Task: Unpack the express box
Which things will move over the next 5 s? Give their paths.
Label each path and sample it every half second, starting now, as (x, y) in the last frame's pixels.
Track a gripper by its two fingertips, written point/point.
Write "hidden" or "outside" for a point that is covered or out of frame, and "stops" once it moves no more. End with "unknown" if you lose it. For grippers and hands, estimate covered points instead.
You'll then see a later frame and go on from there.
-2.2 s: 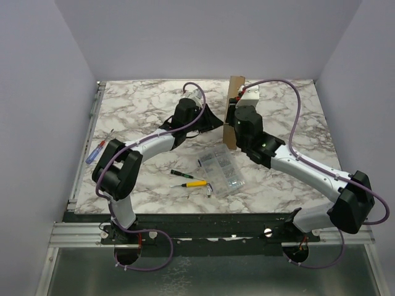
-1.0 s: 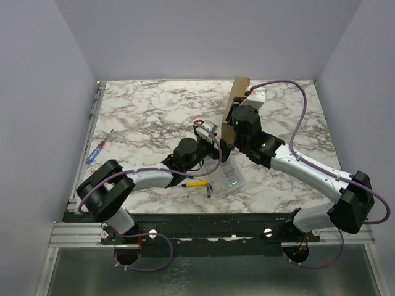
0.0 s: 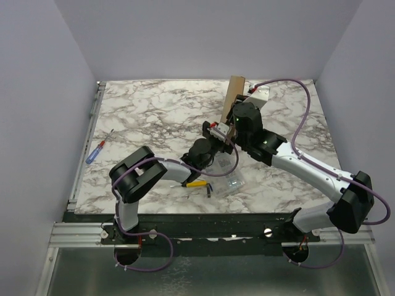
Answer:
brown cardboard box: (233, 112) (232, 112) (232, 112) (231, 112) (231, 112) (232, 112) (234, 113) (232, 112) (228, 110) (225, 110) (224, 109)
robot's left gripper: (219, 125)/(236, 135) (209, 123)/(221, 129) (221, 114)/(225, 112) (221, 117)/(225, 115) (213, 117)/(218, 115) (221, 122)/(223, 121) (222, 122)/(224, 122) (221, 122)/(222, 121) (220, 122)/(221, 121) (220, 122)/(221, 121) (212, 126)/(221, 120)
robot's right gripper: (236, 103)/(245, 106) (236, 103)/(245, 105) (233, 104)/(243, 105) (233, 104)/(242, 105) (233, 104)/(242, 105) (230, 107)/(239, 107) (229, 104)/(238, 105) (228, 105)/(237, 106) (224, 104)/(233, 105) stops

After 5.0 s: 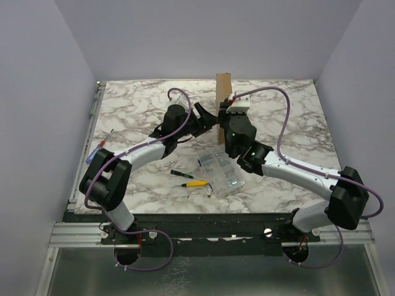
brown cardboard box: (224, 109) (225, 110) (226, 111) (227, 111) (215, 112) (210, 112) (213, 112) (213, 112) (220, 125) (226, 128) (226, 128)
red and black utility knife: hidden hidden hidden (256, 99) (243, 102) (245, 96) (242, 94) (234, 96) (244, 105) (248, 102) (244, 91)
robot's left gripper: (212, 126)/(221, 120) (215, 126)/(224, 121) (214, 125)/(225, 120) (217, 119)/(226, 114) (242, 136)/(251, 133) (222, 125)/(230, 120) (193, 111)/(201, 106) (219, 129)/(226, 126) (243, 141)/(251, 139) (220, 130)/(231, 128) (186, 100)/(193, 93)
robot's right gripper: (223, 103)/(233, 104) (225, 103)/(235, 103) (261, 85)/(272, 87) (255, 89)/(263, 91) (239, 92)/(247, 91) (242, 87)/(251, 87) (240, 70)/(248, 70) (227, 81)/(235, 80) (243, 100)/(252, 99) (247, 92)/(256, 91) (240, 78)/(248, 77)

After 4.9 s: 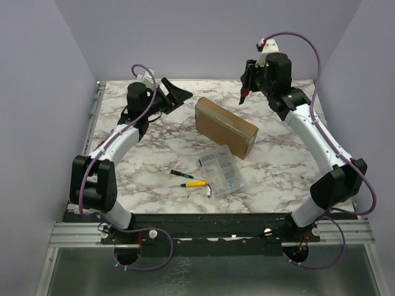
brown cardboard box: (226, 128) (226, 128) (241, 135) (241, 135) (243, 136) (249, 137) (253, 138) stops
red and black utility knife: (246, 89) (239, 96) (234, 102) (231, 102) (233, 107) (237, 107) (238, 106) (231, 104) stops
robot's left gripper: (183, 101)/(192, 94) (196, 102)/(202, 96) (209, 124)/(217, 119) (200, 102)/(206, 97) (213, 121)/(219, 116) (218, 120)/(224, 114) (219, 104)/(226, 99) (221, 110)/(226, 106) (221, 114)/(227, 110) stops
robot's right gripper: (243, 77)/(251, 76) (237, 85)/(245, 82) (230, 93)/(237, 91) (226, 100)/(231, 95) (227, 107)/(233, 102) (236, 109)/(242, 104) (231, 101)/(236, 94) (223, 102)/(227, 94) (224, 102)/(228, 94) (224, 104)/(227, 96) (223, 106)/(226, 97)

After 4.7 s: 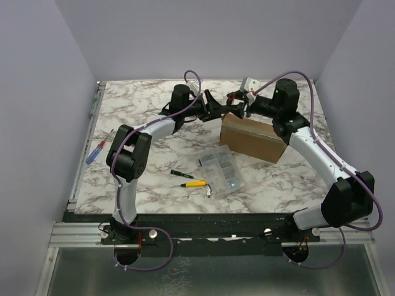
brown cardboard box: (253, 138) (253, 138) (254, 139) (254, 140) (255, 141) (256, 142) (258, 142) (258, 142) (256, 145) (255, 147) (254, 148)
robot's left gripper: (222, 116)/(228, 111) (222, 116)/(228, 111) (222, 116)/(228, 111) (218, 115)/(225, 110) (197, 116)/(204, 114) (222, 131)/(225, 131) (226, 132)/(228, 131) (227, 130)/(230, 129) (227, 126)/(229, 124) (219, 128)/(224, 124) (222, 129)/(223, 128)
robot's right gripper: (224, 105)/(227, 96) (223, 106)/(226, 97) (222, 111)/(224, 103) (221, 111)/(223, 103) (222, 106)/(226, 99) (223, 105)/(227, 98) (223, 107)/(227, 100) (218, 106)/(224, 99) (219, 115)/(223, 106) (217, 111)/(222, 103) (217, 111)/(222, 104)

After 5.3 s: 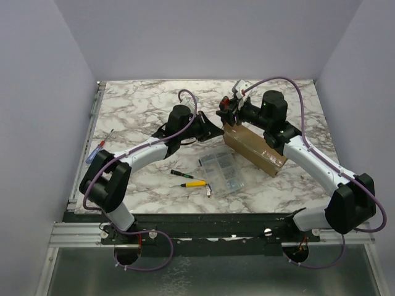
brown cardboard box: (254, 148) (256, 146) (256, 144) (253, 141) (250, 139) (249, 143) (248, 143) (248, 143) (248, 143) (247, 143) (245, 141)
red and black utility knife: (225, 110) (226, 112) (226, 115) (227, 102) (226, 92) (222, 96) (222, 91) (268, 69) (290, 114) (292, 154) (282, 158)
robot's left gripper: (224, 132)/(224, 132) (230, 131)/(230, 131) (231, 132)/(231, 132) (229, 128)/(230, 128) (222, 127)/(228, 124) (229, 117)/(229, 117) (229, 118)/(229, 118) (233, 106)/(237, 102) (209, 99)/(219, 97) (208, 112)/(218, 109) (220, 120)/(229, 117)
robot's right gripper: (218, 110)/(223, 103) (219, 113)/(223, 105) (218, 117)/(222, 109) (220, 103)/(226, 96) (218, 94)/(224, 87) (215, 96)/(221, 90) (215, 90)/(221, 84) (264, 65)/(275, 63) (295, 105)/(305, 107) (295, 145)/(304, 147) (282, 150)/(291, 152)

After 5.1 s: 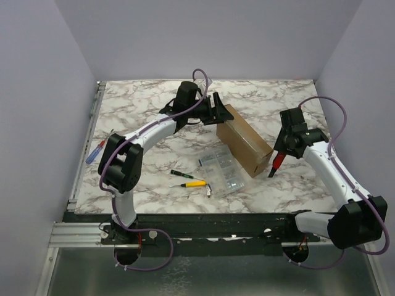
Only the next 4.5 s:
brown cardboard box: (244, 141) (244, 137) (243, 138) (241, 132) (232, 120) (216, 109) (214, 113) (226, 119) (232, 119) (236, 117)
red and black utility knife: (280, 158) (278, 141) (278, 140) (263, 131) (248, 117) (234, 110) (238, 118) (261, 119) (270, 120) (274, 123)
robot's left gripper: (223, 120)/(233, 117) (229, 114)/(239, 110) (224, 119)/(232, 118) (229, 138)/(234, 138) (219, 113)/(224, 112) (201, 102)/(206, 99) (226, 106)/(233, 104) (233, 111)/(243, 109) (221, 135)/(229, 134) (248, 137)/(256, 137)
robot's right gripper: (280, 148)/(288, 151) (278, 132)/(286, 134) (277, 130)/(286, 132) (266, 130)/(275, 132) (244, 106)/(252, 107) (223, 100)/(231, 102) (252, 114)/(259, 116) (268, 107)/(277, 108) (266, 113)/(275, 114) (277, 110)/(286, 112)

